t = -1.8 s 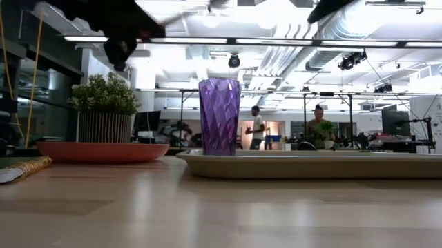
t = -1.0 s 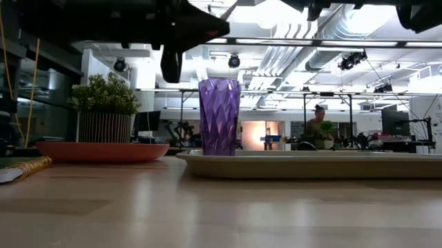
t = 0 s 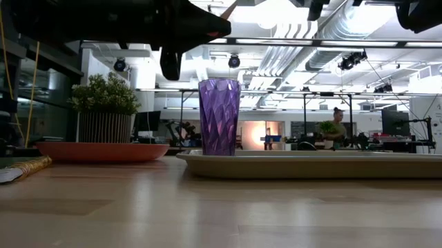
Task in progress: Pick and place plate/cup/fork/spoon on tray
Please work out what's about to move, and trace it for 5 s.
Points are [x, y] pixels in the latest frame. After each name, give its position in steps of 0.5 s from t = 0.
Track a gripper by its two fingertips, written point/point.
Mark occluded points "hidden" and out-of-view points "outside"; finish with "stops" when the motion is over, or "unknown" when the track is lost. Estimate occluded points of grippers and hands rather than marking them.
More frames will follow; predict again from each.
metal spoon with red handle: [233, 6] [262, 30] [282, 83] [264, 126] [263, 150] [260, 156] stops
robot's left gripper: [231, 26]/[231, 26] [194, 21]/[195, 8] outside outside outside outside outside outside outside outside outside
robot's right gripper: outside outside [276, 58]/[276, 58] [257, 117]/[257, 117] [259, 155]/[259, 155] [258, 158]/[258, 158] [257, 157]/[260, 160] [259, 153]/[264, 158] [271, 141]/[275, 145] [293, 120]/[294, 125] [308, 98]/[307, 104]

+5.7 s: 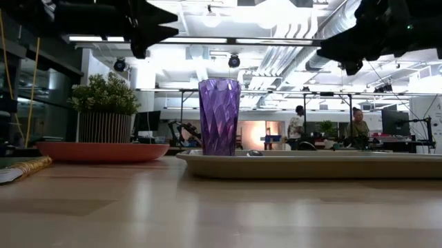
coral red plate: [102, 152] [102, 152] [102, 152] [102, 152] [101, 137] [114, 81] [182, 23] [296, 34] [370, 89] [368, 134] [351, 148]
robot's left gripper: [178, 30]/[178, 19] [174, 57]/[172, 47] [126, 119]/[121, 116] [112, 158]/[109, 159] [103, 151]/[103, 151] [112, 56]/[112, 56] outside [282, 30]/[282, 30] [357, 105]/[357, 105] [357, 144]/[357, 144] [342, 152]/[342, 152]
robot's right gripper: [321, 44]/[317, 51] [324, 37]/[321, 44] [324, 38]/[321, 45] [324, 38]/[321, 45] [324, 38]/[321, 45] [324, 37]/[321, 44] [326, 16]/[322, 24] outside outside outside outside

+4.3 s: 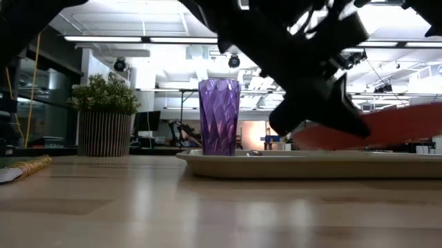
coral red plate: [380, 127] [351, 146] [351, 151] [351, 152] [351, 152] [351, 152] [351, 152] [351, 152] [349, 152] stops
robot's left gripper: [365, 132]/[365, 132] [343, 153]/[343, 153] [341, 152]/[341, 154] [327, 138]/[326, 150] [296, 24]/[292, 9] outside outside outside outside [202, 28]/[202, 27] [201, 114]/[204, 112]
robot's right gripper: outside outside outside outside outside [309, 85]/[309, 85] [293, 141]/[293, 141] [288, 156]/[288, 156] [292, 156]/[292, 156] [297, 90]/[297, 90] [302, 79]/[302, 79]

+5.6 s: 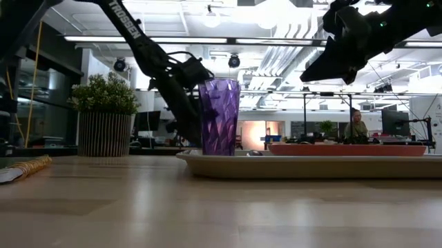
metal fork with teal handle: hidden hidden [191, 152] [188, 154] [188, 154] [187, 151] [184, 143] [190, 74] hidden hidden hidden
robot's left gripper: [202, 147]/[210, 148] [196, 155]/[202, 157] [190, 147]/[190, 147] [192, 122]/[192, 122] [181, 144]/[186, 146] [175, 156]/[180, 159] [171, 145]/[171, 145] [176, 80]/[176, 80] [202, 10]/[202, 10] outside outside
robot's right gripper: [301, 78]/[301, 78] [300, 77]/[300, 77] [301, 77]/[301, 77] [300, 74]/[300, 74] [299, 72]/[299, 72] [299, 72]/[299, 72] [299, 71]/[299, 71] [294, 59]/[294, 59] [276, 13]/[276, 13] outside outside

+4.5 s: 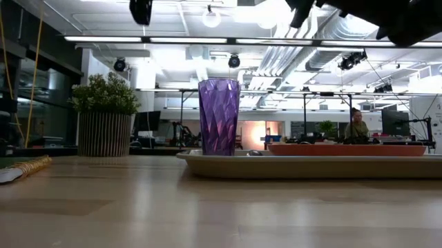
metal fork with teal handle: hidden hidden [222, 0] [232, 6] [287, 30] [269, 30] [241, 22] [213, 14] [211, 14] [209, 15] [193, 18]
robot's left gripper: outside outside [214, 4]/[214, 4] [205, 32]/[207, 27] [187, 28]/[192, 20] [198, 35]/[206, 43] [201, 32]/[209, 42] [206, 34]/[216, 39] [210, 36]/[211, 37] [205, 40]/[205, 40] [190, 43]/[190, 43]

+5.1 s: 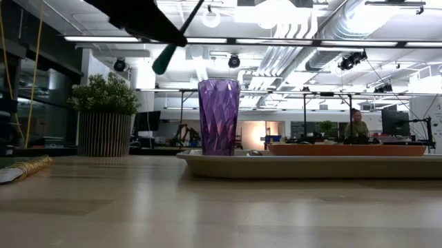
metal fork with teal handle: [190, 19] hidden hidden hidden hidden hidden hidden hidden [223, 4] [254, 7] [257, 17]
robot's left gripper: [187, 44]/[187, 44] outside outside outside outside outside outside [201, 14]/[198, 0] [237, 17]/outside [245, 6]/outside [229, 12]/[221, 0]
robot's right gripper: outside outside outside outside outside outside outside outside outside outside [315, 11]/[315, 11]

